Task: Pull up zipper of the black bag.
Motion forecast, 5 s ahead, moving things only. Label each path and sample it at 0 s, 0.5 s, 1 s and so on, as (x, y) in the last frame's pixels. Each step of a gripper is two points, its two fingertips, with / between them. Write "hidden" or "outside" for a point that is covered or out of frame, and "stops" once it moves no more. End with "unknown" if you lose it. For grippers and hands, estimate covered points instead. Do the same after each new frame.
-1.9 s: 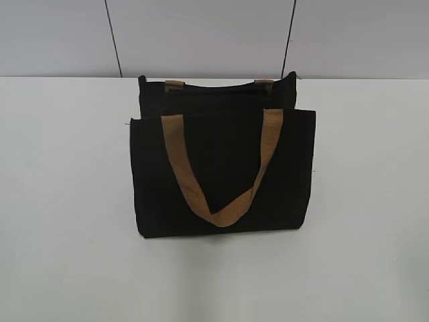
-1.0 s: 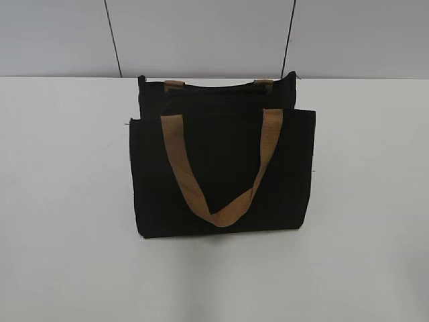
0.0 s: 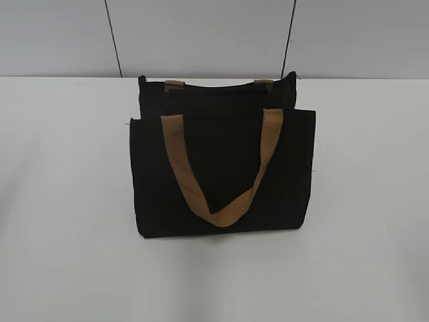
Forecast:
robot's left gripper: outside (11, 110)/(36, 118) (110, 152)/(120, 167) (146, 162)/(153, 175) (170, 170)/(171, 171) (143, 148)/(144, 149) (121, 109)/(122, 110) (108, 93)/(109, 94) (105, 91)/(106, 92) (104, 71)/(105, 72) (110, 54)/(111, 54)
robot's right gripper: outside outside outside outside outside outside outside outside outside (327, 106)/(370, 94) (140, 94)/(169, 87)

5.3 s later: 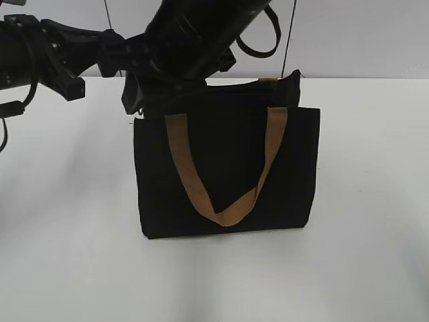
robot's left gripper: (111, 43)/(111, 44) (112, 41)/(113, 42) (108, 50)/(109, 51) (110, 112)/(111, 112) (99, 123)/(100, 124) (94, 122)/(95, 122) (93, 121)/(94, 121) (79, 116)/(97, 124) (66, 88)/(95, 96) (59, 81)/(97, 99) (37, 147)/(80, 171)
robot's right gripper: (126, 106)/(149, 103) (134, 106)/(157, 107) (142, 104)/(142, 104) (145, 103)/(145, 103) (176, 79)/(176, 79) (257, 78)/(257, 78) (315, 79)/(315, 79) (311, 66)/(337, 58) (329, 45)/(370, 28) (415, 164)/outside outside

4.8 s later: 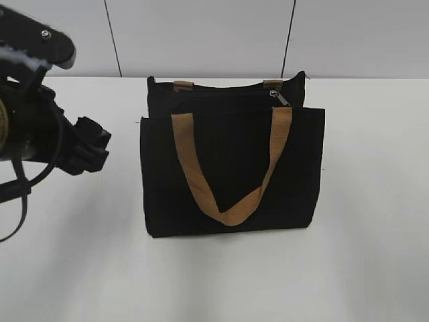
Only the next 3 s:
robot's left gripper: (65, 124)/(104, 144) outside outside stops

